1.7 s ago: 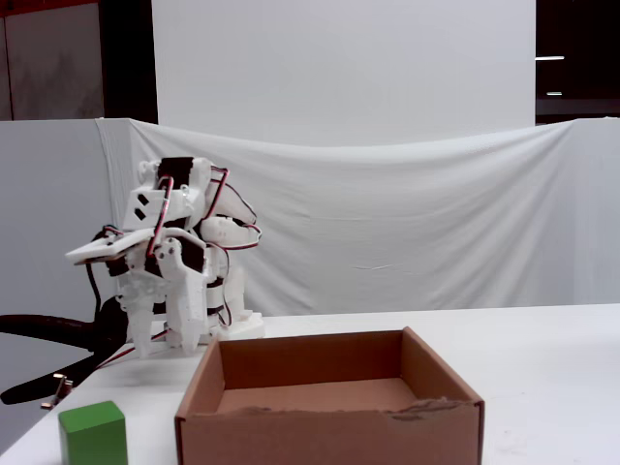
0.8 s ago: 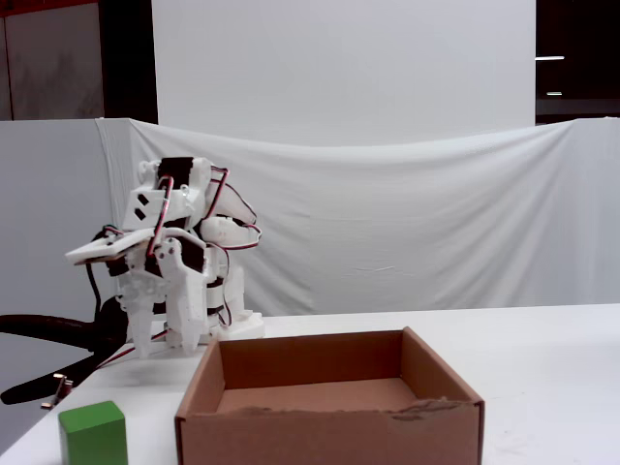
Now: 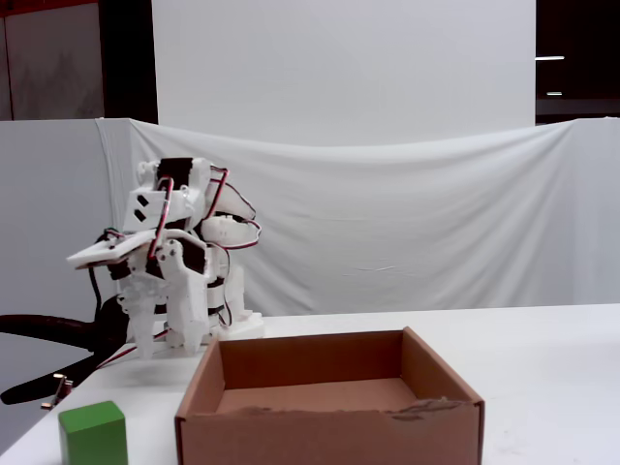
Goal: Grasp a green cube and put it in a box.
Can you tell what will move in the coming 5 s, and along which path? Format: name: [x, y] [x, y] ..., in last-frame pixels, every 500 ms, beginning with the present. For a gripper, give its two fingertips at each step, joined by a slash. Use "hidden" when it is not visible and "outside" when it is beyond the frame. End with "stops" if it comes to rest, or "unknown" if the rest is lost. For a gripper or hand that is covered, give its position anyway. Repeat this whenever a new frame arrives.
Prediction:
green cube: [93, 439] [93, 439] [93, 439] [93, 439] [94, 438] [95, 438] [97, 437] [90, 438] [96, 394] [150, 309] [219, 295]
white robot gripper: [146, 357]/[192, 355] [92, 363]/[159, 361] [37, 369]/[126, 368] [36, 399]/[135, 391] [44, 425]/[146, 410] [52, 443]/[149, 424] [49, 455]/[139, 437] [50, 456]/[124, 443] [60, 407]/[129, 399] [121, 315]/[180, 313] [199, 302]/[244, 296]

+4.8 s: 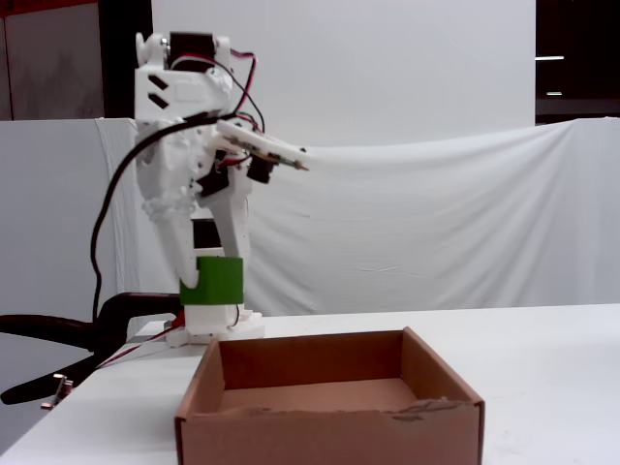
green cube: [212, 281] [230, 317] [248, 354] [260, 374] [265, 384] [268, 389] stops
white robot gripper: [191, 287]/[237, 283] [212, 325]/[253, 315] [233, 363]/[269, 347] [248, 384]/[281, 365] [255, 396]/[286, 372] [251, 394]/[285, 369] [219, 373]/[260, 359] [157, 347]/[207, 347] [138, 344]/[186, 344] [138, 354]/[183, 352] [139, 356]/[183, 354]

